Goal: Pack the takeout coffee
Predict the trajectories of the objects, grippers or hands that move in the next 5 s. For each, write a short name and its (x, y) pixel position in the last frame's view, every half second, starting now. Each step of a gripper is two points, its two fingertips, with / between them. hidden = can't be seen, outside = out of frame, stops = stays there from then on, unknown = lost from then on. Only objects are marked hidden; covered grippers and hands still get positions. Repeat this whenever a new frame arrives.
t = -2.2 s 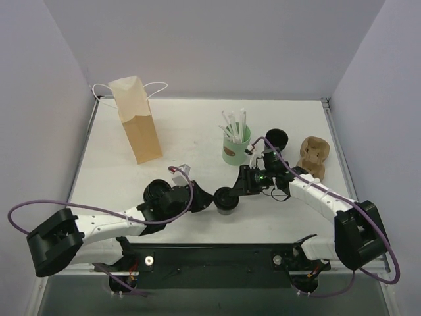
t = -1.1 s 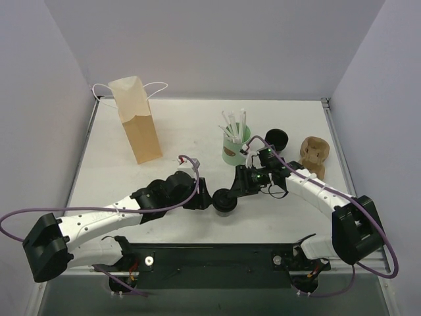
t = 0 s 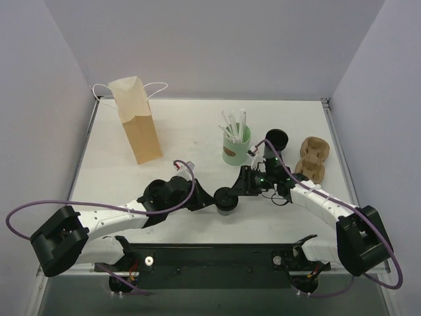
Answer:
left gripper: (215, 202)/(214, 198) (214, 201)/(213, 197) (212, 202)/(212, 197) (212, 202)/(212, 196) (212, 217)/(211, 214) (219, 212)/(217, 209) (220, 210)/(218, 206) (222, 208)/(220, 204) (223, 206)/(222, 201) (221, 205)/(220, 199) (217, 197)/(216, 193)
right gripper: (229, 191)/(230, 195) (229, 190)/(230, 194) (227, 192)/(228, 196) (226, 193)/(228, 197) (229, 198)/(230, 203) (234, 199)/(235, 203) (235, 198)/(236, 202) (236, 196)/(238, 201) (237, 194)/(239, 198) (237, 194)/(238, 199) (233, 194)/(234, 198)

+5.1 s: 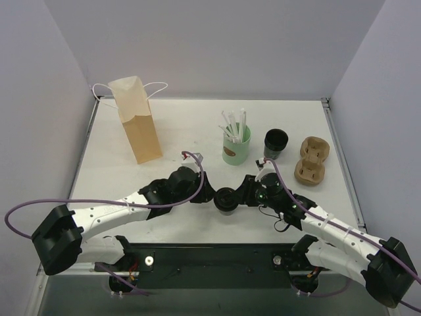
left gripper: (216, 196)/(215, 192) (220, 194)/(218, 190) (218, 193)/(217, 190) (218, 194)/(217, 190) (218, 194)/(216, 191) (218, 195)/(217, 193) (219, 199)/(217, 196) (222, 208)/(219, 203) (220, 205)/(218, 201) (219, 202)/(217, 199) (220, 200)/(218, 196)

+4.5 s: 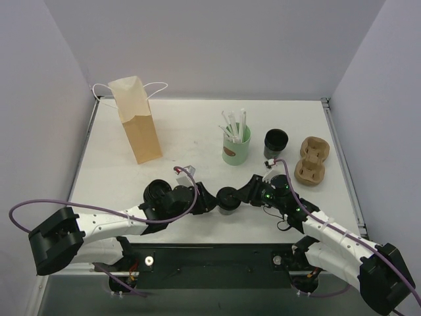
coffee cup with black lid: (228, 201) (229, 199) (231, 197) (232, 196) (232, 196) (231, 196) (229, 197) (222, 201) (213, 206) (214, 210) (215, 213)
left gripper: (219, 202)/(217, 199) (220, 199)/(218, 196) (222, 198)/(220, 195) (223, 197)/(221, 195) (223, 198)/(221, 195) (223, 202)/(221, 200) (219, 214)/(217, 212) (205, 208)/(204, 205) (199, 199)/(197, 196) (207, 201)/(205, 198) (208, 201)/(207, 199)
right gripper: (233, 193)/(234, 196) (234, 191)/(235, 195) (235, 190)/(236, 193) (236, 189)/(238, 192) (237, 188)/(238, 192) (236, 188)/(237, 192) (233, 188)/(234, 192) (225, 192)/(227, 196) (214, 194)/(217, 197) (213, 198)/(216, 201) (214, 200)/(218, 203)

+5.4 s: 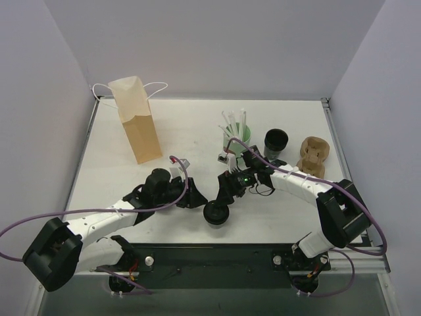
coffee cup with black lid: (216, 214) (216, 214) (216, 214) (216, 214) (216, 214) (216, 214) (218, 204) (219, 199) stops
left gripper: (208, 201)/(207, 199) (207, 201)/(206, 199) (204, 200)/(203, 197) (201, 199)/(200, 196) (195, 194)/(194, 191) (193, 196)/(191, 193) (194, 197)/(193, 194) (199, 196)/(197, 193) (208, 195)/(207, 191) (216, 196)/(215, 191) (219, 199)/(218, 195)
right gripper: (215, 201)/(220, 204) (215, 201)/(220, 204) (223, 199)/(227, 203) (231, 199)/(233, 203) (230, 227)/(230, 231) (212, 234)/(214, 238) (221, 218)/(222, 222) (231, 204)/(232, 208) (235, 198)/(236, 202) (232, 197)/(233, 201) (230, 198)/(232, 202)

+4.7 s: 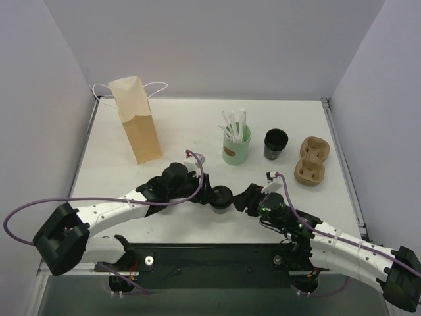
right gripper: (231, 197)/(232, 201) (230, 199)/(232, 203) (230, 199)/(232, 203) (231, 197)/(232, 202) (231, 195)/(232, 200) (230, 197)/(232, 201) (231, 196)/(233, 200) (234, 194)/(235, 197) stops

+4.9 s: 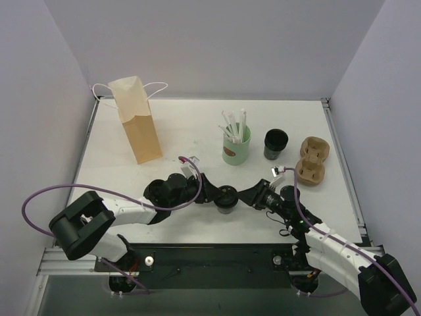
coffee cup with black lid: (226, 199) (228, 197) (230, 201) (231, 202) (232, 201) (233, 200) (234, 200) (237, 202) stops
left gripper: (224, 194)/(223, 191) (226, 193)/(224, 190) (228, 195)/(227, 192) (229, 195)/(228, 192) (229, 195)/(228, 192) (230, 195)/(229, 192) (231, 195)/(229, 192) (234, 197)/(232, 193) stops
right gripper: (237, 193)/(238, 196) (236, 188)/(237, 191) (241, 194)/(242, 197) (242, 195)/(243, 198) (242, 193)/(244, 197) (243, 191)/(244, 195) (243, 189)/(244, 193) (247, 191)/(248, 195) (247, 193)/(249, 196) stops

